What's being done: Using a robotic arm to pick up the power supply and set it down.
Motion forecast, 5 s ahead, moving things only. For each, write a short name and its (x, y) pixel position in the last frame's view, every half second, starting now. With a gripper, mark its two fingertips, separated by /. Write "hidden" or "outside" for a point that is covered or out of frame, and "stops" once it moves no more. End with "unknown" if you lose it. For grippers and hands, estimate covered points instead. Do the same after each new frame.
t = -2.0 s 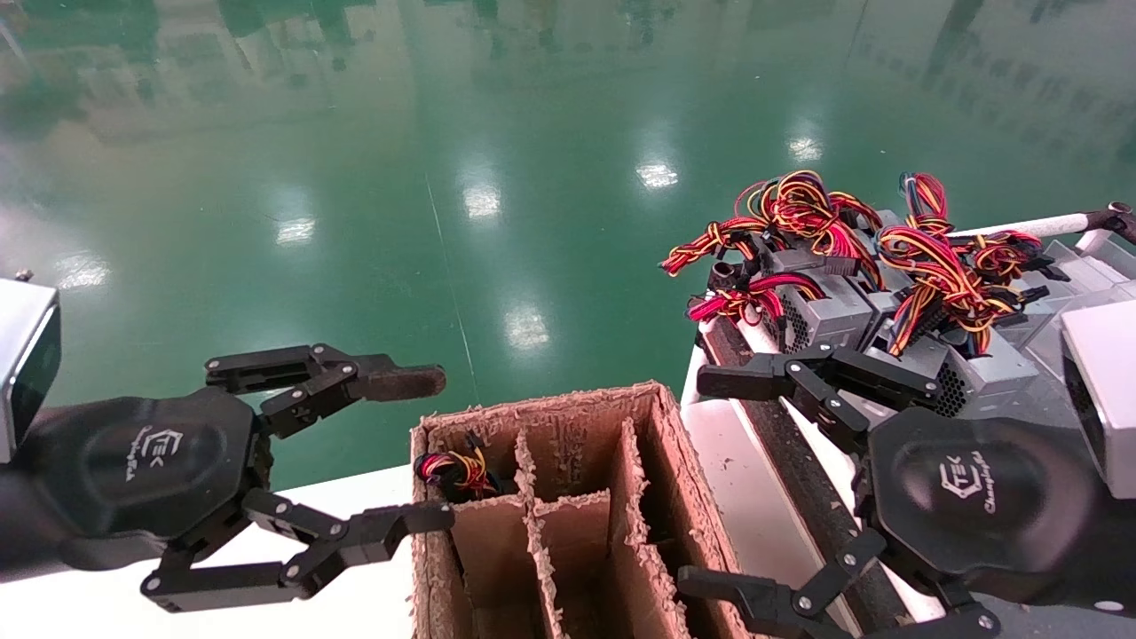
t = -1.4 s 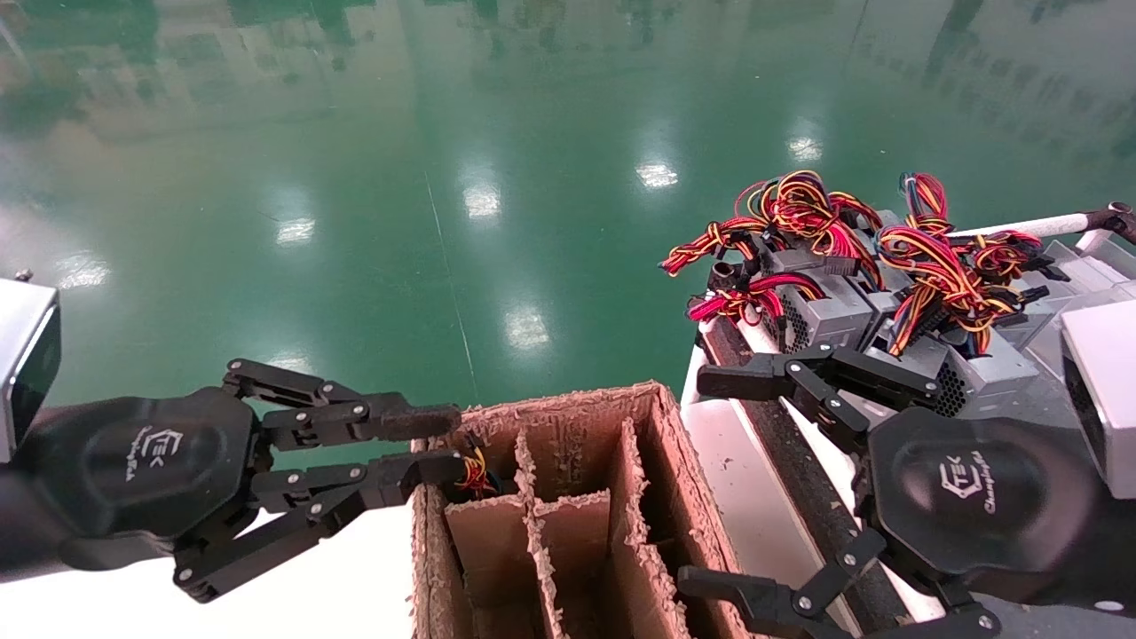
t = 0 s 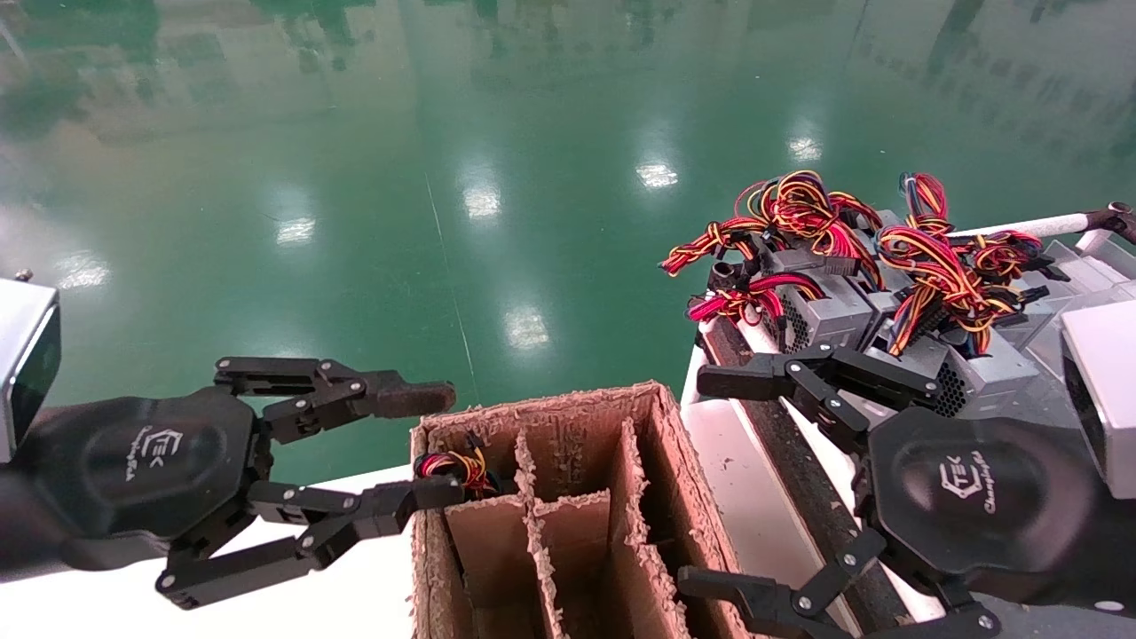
robot's left gripper: (461, 470)/(460, 411) (445, 513)/(445, 380) (428, 541)/(430, 362) stops
robot's right gripper: (686, 577)/(696, 418) (677, 536)/(694, 402) (666, 492)/(689, 380) (669, 496)/(691, 384) (645, 492)/(671, 386) (587, 477)/(619, 395) (487, 513)/(524, 441) (452, 525)/(491, 458) (439, 514)/(472, 460) (439, 504)/(456, 477) (440, 485)/(447, 475)

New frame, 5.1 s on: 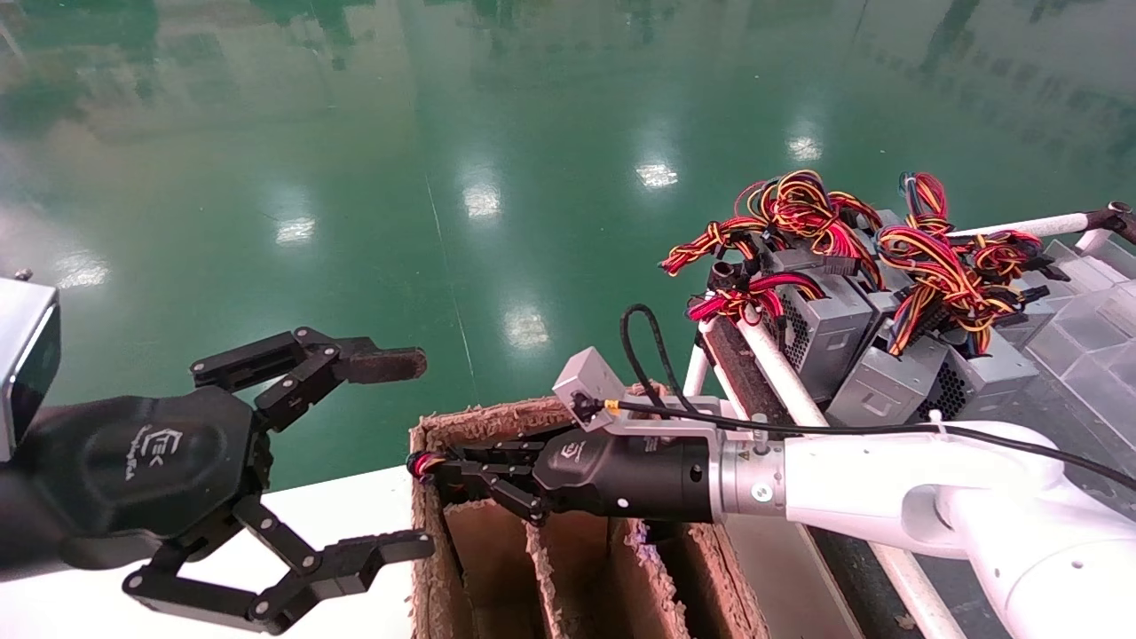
grey power supply with coloured cables: (477, 502) (489, 462) (518, 390) (627, 244) (788, 95) hidden (1118, 302) (1099, 322) (1068, 355) (1051, 356) (1036, 364)
robot's right gripper: (440, 477)/(447, 467) (456, 395)/(462, 386) (512, 249)/(518, 243) (624, 42)/(630, 37) outside outside outside outside outside (1104, 210)/(1112, 209) (1076, 220)/(1083, 219)

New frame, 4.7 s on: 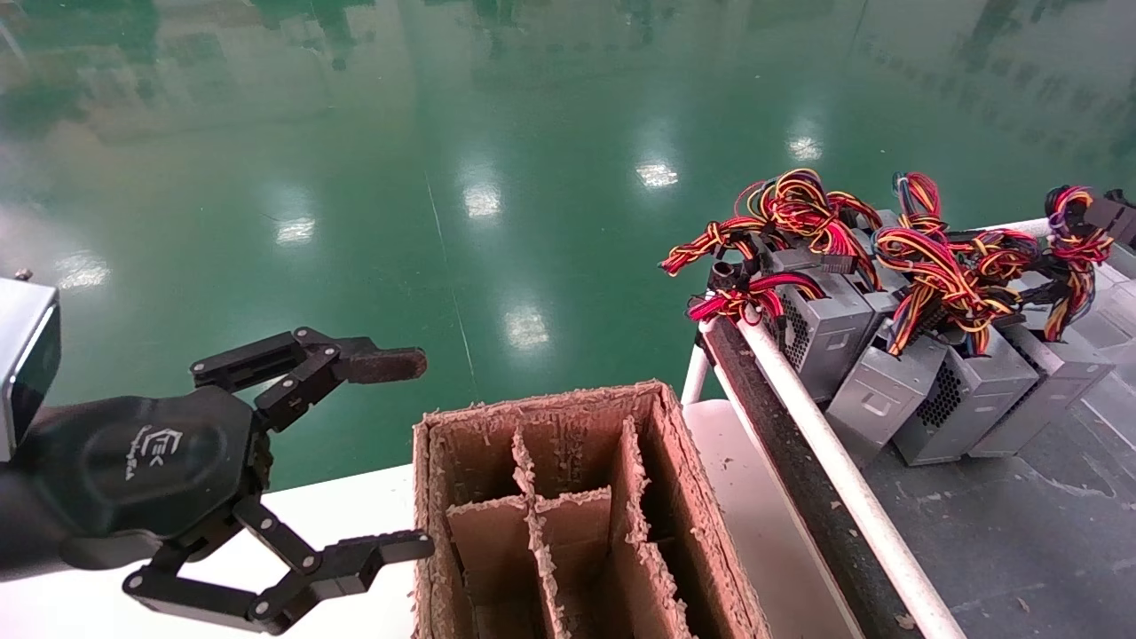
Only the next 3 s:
robot's right gripper: (1091, 214)/(1099, 213) (1068, 222)/(1078, 221) (1056, 213)/(1079, 207) (1082, 160)/(1122, 142) (1013, 180)/(1056, 142) (903, 253)/(937, 191) (800, 360)/(824, 269)

